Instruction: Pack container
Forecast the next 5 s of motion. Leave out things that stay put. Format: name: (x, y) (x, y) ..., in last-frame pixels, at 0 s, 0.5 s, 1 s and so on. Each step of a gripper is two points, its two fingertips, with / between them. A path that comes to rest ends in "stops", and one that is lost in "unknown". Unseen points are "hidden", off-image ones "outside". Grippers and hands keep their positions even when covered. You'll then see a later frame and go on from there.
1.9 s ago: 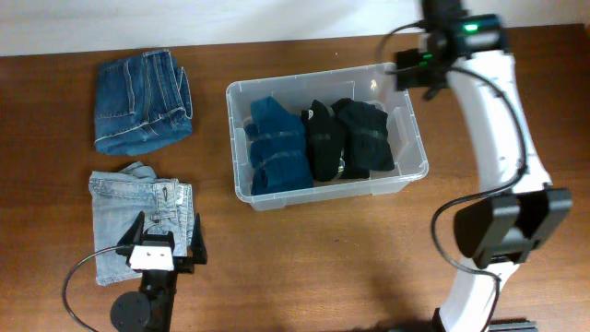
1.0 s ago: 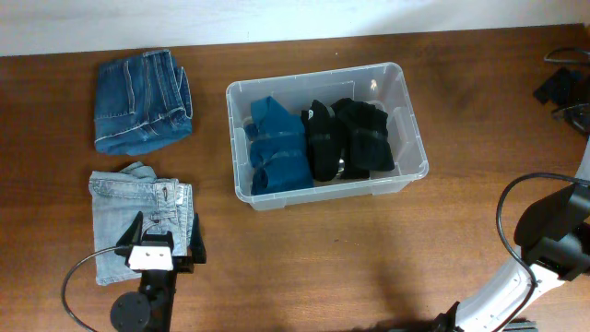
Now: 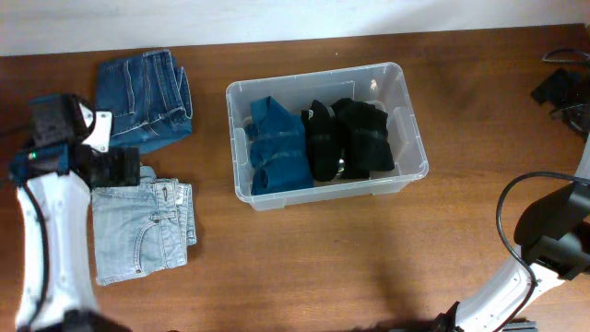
folded light blue jeans: (142, 224) (142, 224) (142, 224) (150, 223) (157, 222) (165, 221) (161, 200) (157, 179) (167, 150) (234, 86) (322, 91)
robot's left gripper: (79, 167)/(134, 167) (67, 210)/(116, 199) (97, 221)/(140, 210) (118, 210)/(155, 197) (121, 208)/(158, 196) (126, 226)/(162, 212) (149, 220)/(154, 218) (155, 208)/(158, 206) (129, 136)/(132, 133) (194, 65)/(199, 64) (304, 77)/(309, 75)

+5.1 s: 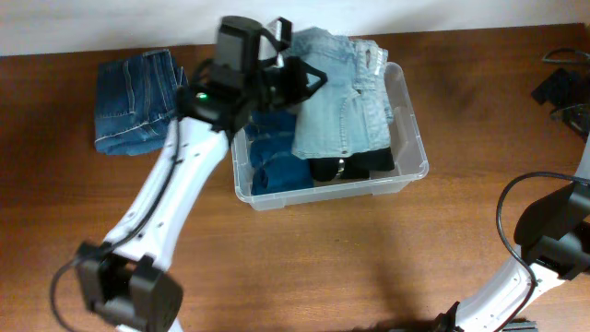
folded light blue jeans: (340, 95) (354, 113) (361, 131) (354, 134) (352, 136) stops
robot's left gripper: (319, 80)/(325, 78) (341, 103)/(346, 100) (339, 118)/(344, 115) (306, 124)/(342, 112) (297, 96)/(338, 95) (322, 99)/(331, 102) (323, 123)/(324, 123) (346, 108)/(347, 108) (366, 125)/(374, 130) (356, 126)/(366, 132) (343, 151)/(353, 156)

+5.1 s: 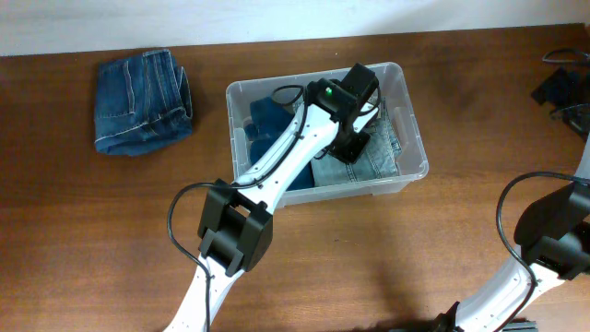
folded dark blue jeans: (143, 102) (143, 102) (143, 102) (143, 102) (143, 102) (143, 102) (147, 106) (154, 108) (158, 110) stops
robot's left gripper: (344, 151)/(353, 156) (364, 92)/(376, 99) (363, 105)/(374, 112) (333, 81)/(365, 99) (107, 17)/(167, 17) (111, 93)/(111, 93) (127, 128)/(127, 128) (156, 127)/(156, 127) (98, 140)/(123, 120) (99, 145)/(121, 112) (116, 140)/(133, 108)

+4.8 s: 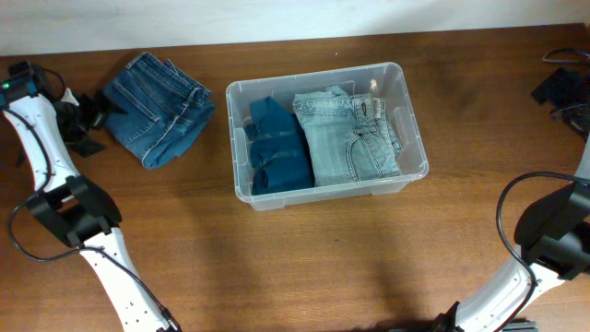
folded dark blue jeans: (158, 110) (161, 109) (164, 108) (167, 107) (121, 80) (148, 56) (222, 70) (303, 93) (327, 101) (333, 110) (332, 124)
robot's left gripper: (110, 144)/(129, 111) (122, 135)/(136, 103) (138, 124)/(140, 119) (138, 123)/(140, 121) (106, 78)/(108, 75) (110, 41)/(114, 38) (248, 52)/(252, 51) (305, 79)/(310, 78) (311, 94)/(316, 93) (334, 83)/(338, 82) (319, 106)/(323, 104)

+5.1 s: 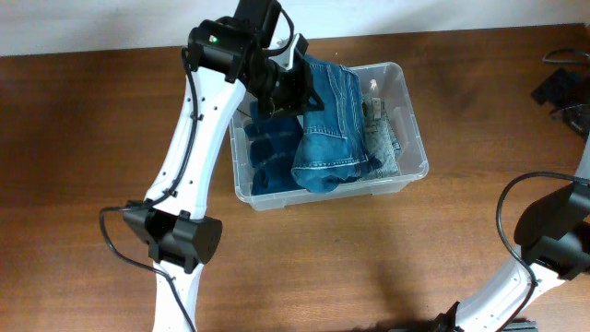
folded dark blue jeans: (332, 126) (318, 134) (297, 139) stops
robot's left gripper: (319, 107)/(323, 105) (289, 122)/(317, 115) (237, 114)/(284, 111) (270, 106)/(275, 106) (310, 107)/(310, 107) (309, 112)/(309, 112) (315, 90)/(315, 90) (323, 99)/(323, 99) (326, 105)/(326, 105) (329, 148)/(329, 148) (329, 164)/(329, 164)

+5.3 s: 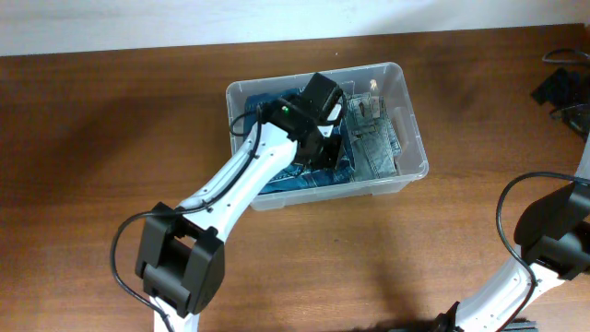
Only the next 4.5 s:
robot's left gripper: (329, 159)/(330, 159) (294, 124)/(343, 135) (286, 136)/(335, 147) (247, 154)/(294, 168) (208, 144)/(259, 157) (167, 176)/(220, 188) (153, 195)/(207, 204) (145, 205)/(200, 211) (154, 211)/(205, 219) (154, 211)/(205, 219)

